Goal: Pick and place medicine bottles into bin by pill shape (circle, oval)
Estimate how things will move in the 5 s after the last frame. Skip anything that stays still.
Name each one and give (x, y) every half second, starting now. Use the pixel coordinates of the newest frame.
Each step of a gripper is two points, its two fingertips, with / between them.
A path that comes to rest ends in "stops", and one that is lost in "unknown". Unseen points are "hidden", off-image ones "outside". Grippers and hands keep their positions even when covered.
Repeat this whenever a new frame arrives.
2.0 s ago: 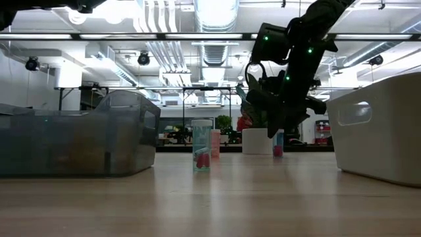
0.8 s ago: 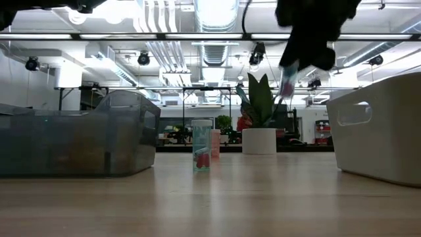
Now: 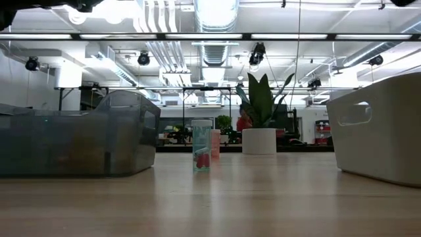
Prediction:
robot's left gripper: outside outside outside outside outside outside outside outside outside outside (186, 11)/outside
robot's right gripper: outside outside (409, 94)/(390, 95) (399, 114)/(383, 112) (402, 117)/(381, 115) (401, 117)/(380, 115) (389, 68)/(373, 73) (334, 16)/(330, 20) (293, 8)/(291, 10) (280, 9)/(278, 10) outside

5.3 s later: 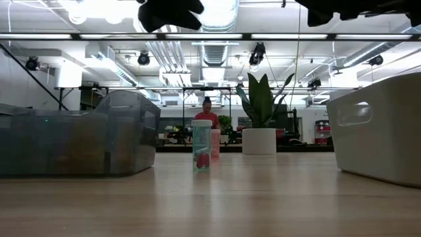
green pill bottle: (202, 145) (202, 145) (202, 145) (202, 145) (202, 145) (202, 145) (213, 129) (240, 88) (263, 37) (276, 8) (281, 2)
robot's left gripper: (197, 27)/(198, 14) (202, 70)/(204, 62) (196, 104)/(197, 102) (193, 111)/(194, 110) (204, 120)/(205, 122) (202, 125)/(202, 126) (202, 125)/(202, 125) (232, 73)/(234, 70) (259, 20)/(260, 14) outside outside
robot's right gripper: outside (314, 1)/(311, 2) (318, 2)/(315, 4) (317, 2)/(315, 4) (317, 4)/(315, 6) (317, 4)/(315, 6) (317, 4)/(315, 6) (318, 17)/(314, 19) (313, 7)/(294, 24) (290, 6)/(273, 22) (279, 5)/(267, 18)

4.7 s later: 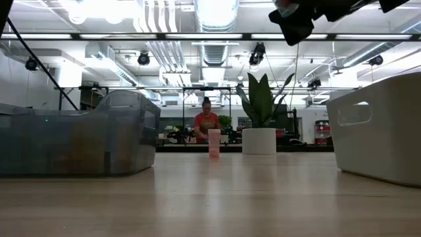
robot's right gripper: outside/(270, 17) (277, 8)/(270, 16) (280, 16)/(272, 22) outside outside outside outside outside outside outside/(289, 7) outside

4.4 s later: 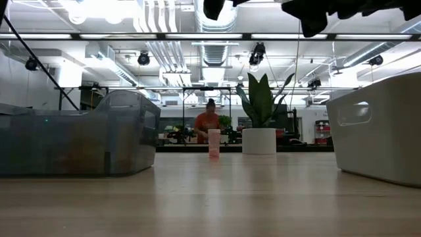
green pill bottle: (283, 0) (281, 1) (280, 1) (279, 1) (278, 0) (272, 11) (273, 13) (274, 12) (274, 9) stops
robot's left gripper: outside outside outside outside outside (273, 13)/(277, 9) (272, 15)/(276, 12) (273, 12)/(277, 9) (276, 6)/(279, 2) (273, 9)/(276, 6) (272, 11)/(275, 8)
robot's right gripper: outside/(281, 5) outside outside outside outside outside outside outside outside outside outside

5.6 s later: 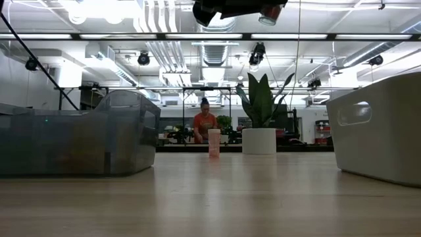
green pill bottle: (274, 3) (275, 1) (306, 1) (337, 2) hidden hidden hidden hidden hidden hidden hidden
robot's left gripper: (275, 2)/outside outside outside outside outside stops

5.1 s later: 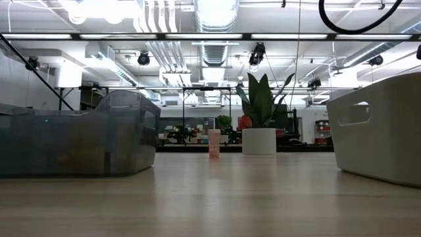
pink pill bottle: (214, 144) (214, 144) (214, 144) (214, 144) (214, 144) (214, 144) (214, 144) (214, 144) (214, 144) (215, 139) (218, 127)
robot's left gripper: outside outside (227, 18)/(232, 8) (198, 30)/(200, 27) (181, 21)/(180, 19) (158, 9)/(157, 8) (149, 9)/(148, 7) stops
robot's right gripper: outside outside (360, 19)/(360, 19) (269, 53)/(269, 53) (237, 69)/(237, 69) (206, 90)/(206, 90) (210, 113)/(212, 113) (210, 131)/(213, 129) (210, 134)/(212, 132) (210, 133)/(211, 132) (215, 107)/(216, 107)

